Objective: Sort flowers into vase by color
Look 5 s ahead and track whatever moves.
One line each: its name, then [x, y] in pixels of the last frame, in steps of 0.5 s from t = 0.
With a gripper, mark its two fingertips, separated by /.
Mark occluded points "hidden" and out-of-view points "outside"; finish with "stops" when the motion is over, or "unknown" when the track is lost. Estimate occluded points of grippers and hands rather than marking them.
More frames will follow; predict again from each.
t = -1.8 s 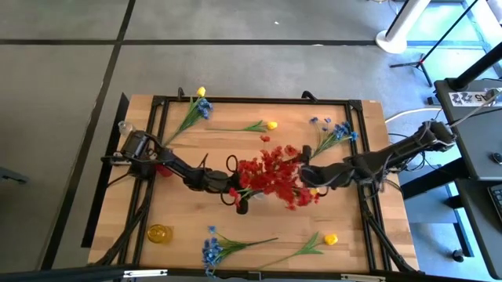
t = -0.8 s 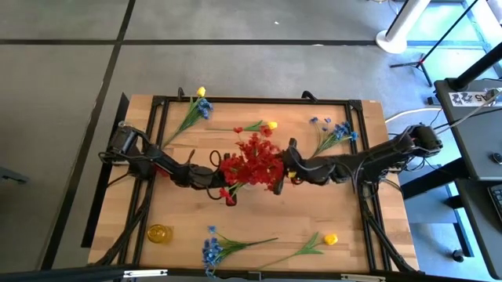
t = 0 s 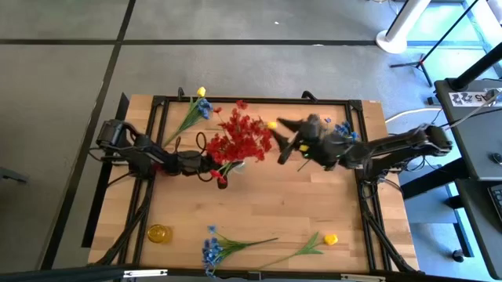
clear glass vase: [237, 165] [249, 163] stops
red flower bunch: [240, 141] [253, 136] stops
robot's left gripper: [242, 155]/[244, 161] [257, 152]/[259, 158] [256, 152]/[258, 160] [253, 153]/[255, 161] [251, 155]/[254, 164] [248, 154]/[251, 164] [221, 142]/[226, 152] [224, 126]/[228, 133] [217, 124]/[222, 130] [216, 127]/[221, 133] [218, 131]/[220, 134]
robot's right gripper: [269, 129]/[277, 120] [285, 138]/[294, 125] [286, 140]/[295, 127] [286, 144]/[294, 130] [286, 146]/[294, 133] [286, 148]/[294, 134] [286, 151]/[293, 137] [304, 167]/[309, 150] [302, 173]/[306, 156] [300, 177]/[303, 161] [299, 178]/[303, 162]

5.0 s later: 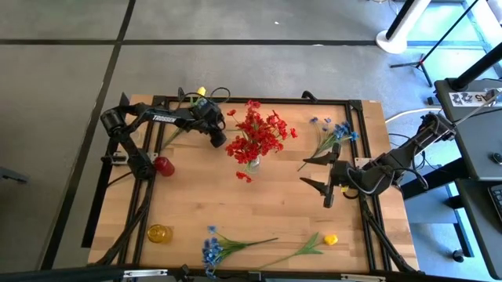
yellow tulip: [251, 128] [242, 145] [233, 162] [230, 167] [228, 168] [228, 168] [209, 150] [177, 117] [176, 117] [171, 134] [168, 136]
robot's left gripper: [218, 131]/[220, 134] [217, 144]/[217, 144] [207, 184]/[207, 184] [215, 178]/[219, 183] [230, 162]/[235, 168] [229, 160]/[231, 162] [210, 149]/[211, 149] [176, 123]/[177, 123] [187, 131]/[187, 131] [174, 131]/[174, 132] [170, 137]/[170, 138]
robot's right gripper: [299, 178]/[303, 162] [299, 179]/[303, 162] [299, 178]/[303, 162] [299, 179]/[303, 162] [295, 184]/[298, 168] [294, 185]/[297, 168] [294, 186]/[297, 170] [294, 186]/[297, 169] [293, 184]/[297, 167] [292, 187]/[294, 171] [289, 189]/[291, 173]

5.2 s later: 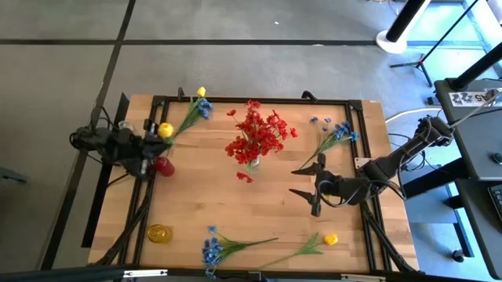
yellow tulip: [166, 137] [155, 150] [188, 170] [222, 188] [234, 186] [231, 189] [228, 188] [208, 180] [169, 143] [155, 134] [142, 126]
robot's left gripper: [168, 145]/[168, 146] [166, 157]/[165, 159] [194, 181]/[194, 182] [226, 193]/[226, 194] [237, 189]/[237, 191] [234, 185]/[233, 196] [243, 189]/[242, 195] [217, 187]/[217, 187] [176, 145]/[176, 145] [156, 141]/[156, 141] [146, 131]/[146, 132]
robot's right gripper: [288, 190]/[291, 174] [262, 194]/[263, 176] [235, 200]/[237, 181] [226, 201]/[227, 187] [225, 192]/[225, 191] [234, 197]/[234, 196] [236, 196]/[236, 195] [241, 212]/[241, 194] [246, 214]/[248, 195] [247, 210]/[251, 191] [247, 202]/[252, 184]

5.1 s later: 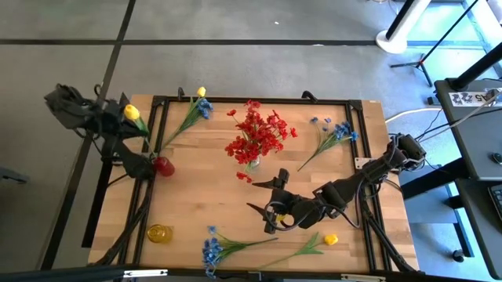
yellow tulip: [139, 124] [148, 134] [144, 139] [143, 144] [154, 152] [162, 153] [165, 151] stops
robot's left gripper: [149, 135]/[149, 135] [159, 145]/[159, 147] [153, 145]/[153, 150] [151, 148]/[150, 152] [153, 158]/[154, 165] [149, 164]/[148, 170] [164, 134]/[163, 144] [169, 119]/[173, 127] [183, 101]/[190, 106] [184, 87]/[192, 90] [188, 93]/[195, 95]
robot's right gripper: [247, 202]/[252, 184] [247, 205]/[252, 187] [247, 208]/[252, 189] [247, 208]/[252, 190] [247, 207]/[252, 189] [245, 202]/[249, 184] [257, 222]/[258, 204] [257, 221]/[257, 203] [255, 218]/[254, 200] [258, 223]/[256, 205] [261, 222]/[259, 204]

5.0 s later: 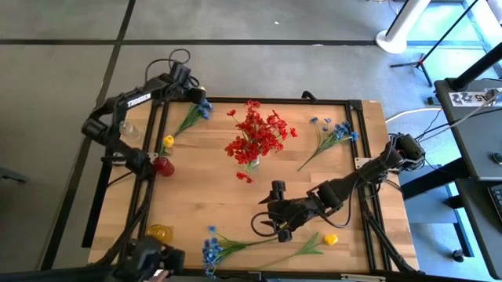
yellow tulip: [190, 113] [195, 116] [200, 119] [199, 118] [197, 117] [182, 110] [169, 109] [160, 118] [150, 126] [151, 126] [152, 120]
blue flower bunch: [194, 117] [200, 118] [205, 120] stops
robot's left gripper: [188, 93]/[195, 95] [192, 104]/[199, 106] [194, 103]/[201, 105] [197, 109]/[202, 110] [197, 115]/[197, 115] [203, 100]/[204, 100] [164, 120]/[164, 121] [153, 130]/[153, 130] [156, 138]/[156, 139] [157, 134]/[157, 135] [156, 128]/[157, 129]

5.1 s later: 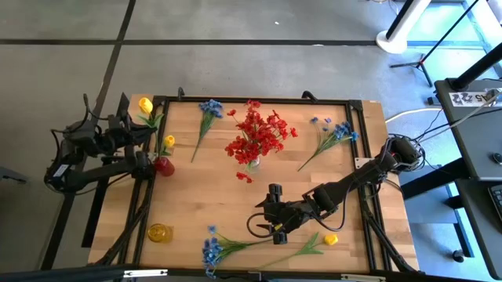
yellow tulip: [151, 118] [154, 114] [162, 119] [144, 103] [149, 103] [144, 110] [138, 116] [133, 122] [137, 138] [142, 154] [142, 164]
robot's left gripper: [157, 128]/[157, 129] [163, 126]/[163, 127] [172, 128]/[172, 128] [151, 110]/[151, 110] [157, 113]/[157, 113] [137, 95]/[137, 95] [166, 103]/[166, 103] [155, 137]/[155, 137] [138, 179]/[138, 179] [151, 170]/[151, 170] [154, 176]/[154, 176]
robot's right gripper: [256, 225]/[256, 208] [256, 225]/[256, 208] [257, 226]/[257, 209] [258, 224]/[257, 207] [257, 222]/[257, 205] [257, 219]/[257, 202] [255, 214]/[255, 198] stops

